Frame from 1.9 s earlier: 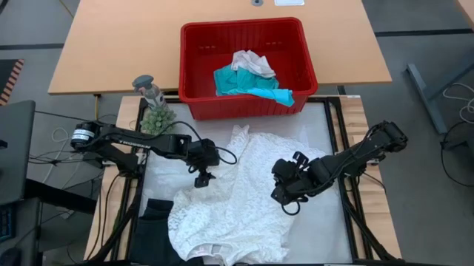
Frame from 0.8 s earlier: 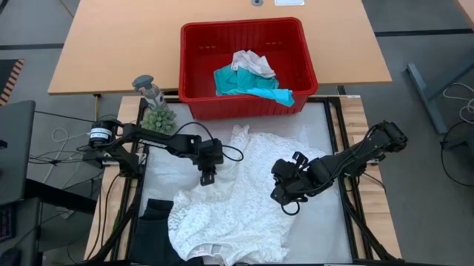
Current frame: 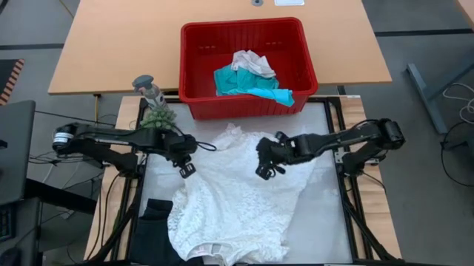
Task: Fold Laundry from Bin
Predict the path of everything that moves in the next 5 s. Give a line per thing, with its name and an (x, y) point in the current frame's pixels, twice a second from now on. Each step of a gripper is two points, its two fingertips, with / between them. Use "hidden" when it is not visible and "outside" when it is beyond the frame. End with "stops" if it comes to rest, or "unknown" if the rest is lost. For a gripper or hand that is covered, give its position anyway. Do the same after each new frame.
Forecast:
white lace top: (236, 197) (236, 195) (233, 194) (227, 189) (229, 190) (231, 191) (233, 191) (233, 191) (233, 191) (232, 189) (232, 185)
robot's left gripper: (190, 159)/(190, 159) (187, 158)/(187, 158) (187, 151)/(187, 151) (194, 134)/(194, 134) (199, 137)/(199, 137) (199, 137)/(199, 137) (199, 137)/(199, 137) (198, 134)/(198, 134) (199, 134)/(199, 134) (199, 134)/(199, 134) (195, 131)/(195, 131)
robot's right gripper: (258, 157)/(262, 151) (268, 134)/(271, 129) (289, 156)/(289, 156) (287, 195)/(287, 195) (277, 172)/(279, 168) (246, 141)/(247, 131) (247, 141)/(247, 132) (246, 139)/(246, 134) (246, 141)/(246, 131) (248, 126)/(248, 126) (253, 122)/(253, 121)

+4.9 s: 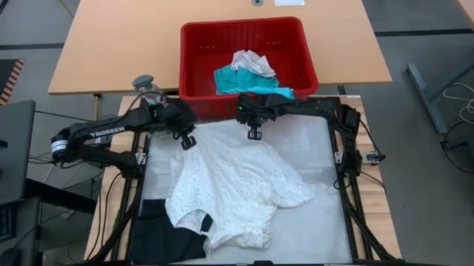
white lace top: (232, 184) (233, 187) (245, 193) (255, 196) (258, 196) (258, 196) (258, 196) (259, 193) (260, 185) (258, 172) (259, 170)
robot's left gripper: (194, 127)/(194, 127) (202, 143)/(202, 146) (220, 147)/(221, 155) (208, 137)/(211, 144) (192, 144)/(198, 147) (194, 148)/(202, 153) (201, 154)/(204, 155) (205, 142)/(205, 142) (201, 120)/(202, 120) (190, 105)/(190, 105) (202, 117)/(202, 117)
robot's right gripper: (251, 120)/(251, 120) (266, 129)/(266, 129) (296, 141)/(296, 140) (312, 152)/(313, 152) (311, 154)/(311, 154) (309, 155)/(309, 154) (308, 156)/(309, 156) (307, 149)/(307, 148) (312, 128)/(312, 127) (316, 122)/(316, 122) (318, 119)/(319, 119)

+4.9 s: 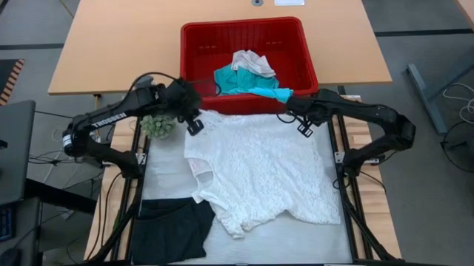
white lace top: (258, 169) (261, 175) (264, 182) stops
robot's left gripper: (201, 113)/(201, 113) (208, 145)/(208, 145) (208, 161)/(208, 161) (210, 174)/(210, 177) (207, 178)/(204, 186) (207, 176)/(205, 184) (199, 169)/(197, 178) (192, 172)/(188, 182) (217, 204)/(211, 212) (225, 205)/(219, 212) (222, 199)/(217, 207)
robot's right gripper: (319, 117)/(319, 117) (321, 135)/(322, 135) (319, 140)/(319, 140) (315, 148)/(319, 143) (318, 159)/(321, 151) (284, 176)/(285, 167) (267, 192)/(265, 184) (248, 203)/(249, 196) (267, 216)/(268, 208) (272, 220)/(272, 212) (273, 217)/(273, 210)

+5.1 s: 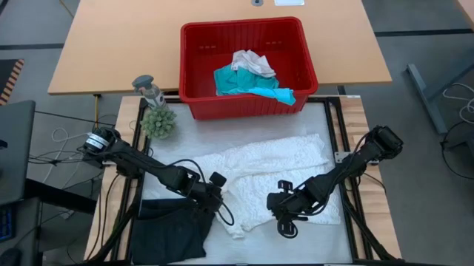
white lace top: (264, 184) (260, 184) (256, 184) (252, 184) (249, 183) stops
robot's left gripper: (221, 199)/(216, 207) (209, 198)/(207, 201) (197, 191)/(197, 191) (189, 180)/(189, 180) (186, 176)/(185, 177) (178, 189)/(175, 193) (203, 212)/(200, 216) (207, 211)/(205, 214) (199, 208)/(199, 208) (181, 215)/(181, 215) (185, 191)/(185, 191)
robot's right gripper: (273, 217)/(273, 209) (273, 216)/(274, 208) (279, 209)/(281, 202) (289, 207)/(291, 203) (291, 210)/(293, 205) (291, 210)/(293, 206) (292, 211)/(294, 207) stops

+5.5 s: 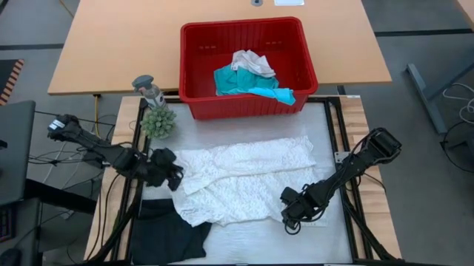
white lace top: (247, 183) (247, 184) (247, 185) (247, 185) (248, 185) (253, 188) (256, 190) stops
robot's left gripper: (184, 168)/(184, 168) (187, 166)/(187, 171) (187, 163)/(187, 172) (187, 160)/(188, 165) (187, 162)/(187, 165) (187, 159)/(187, 170) (192, 157)/(190, 169) (195, 157)/(193, 168) (188, 163)/(188, 164) (182, 162)/(181, 164) (182, 164)/(182, 165)
robot's right gripper: (292, 213)/(295, 209) (294, 216)/(296, 212) (294, 217)/(297, 213) (294, 217)/(296, 213) (294, 218)/(297, 214) (299, 222)/(301, 218) (305, 223)/(308, 219) stops

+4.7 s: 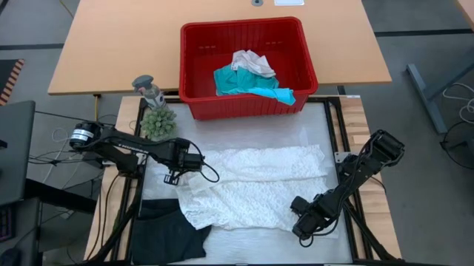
robot's left gripper: (180, 162)/(180, 163) (180, 164)/(179, 166) (180, 149)/(179, 158) (193, 154)/(195, 160) (187, 156)/(189, 160) (190, 155)/(191, 160) (193, 154)/(195, 158) (194, 150)/(196, 155) (192, 147)/(193, 151) stops
robot's right gripper: (304, 224)/(307, 220) (303, 225)/(306, 221) (302, 226)/(306, 220) (301, 228)/(305, 221) (288, 225)/(291, 220) (300, 223)/(302, 217) (277, 192)/(279, 187) (232, 171)/(236, 162) (214, 171)/(213, 159) (211, 178)/(209, 166) (216, 174)/(215, 165)

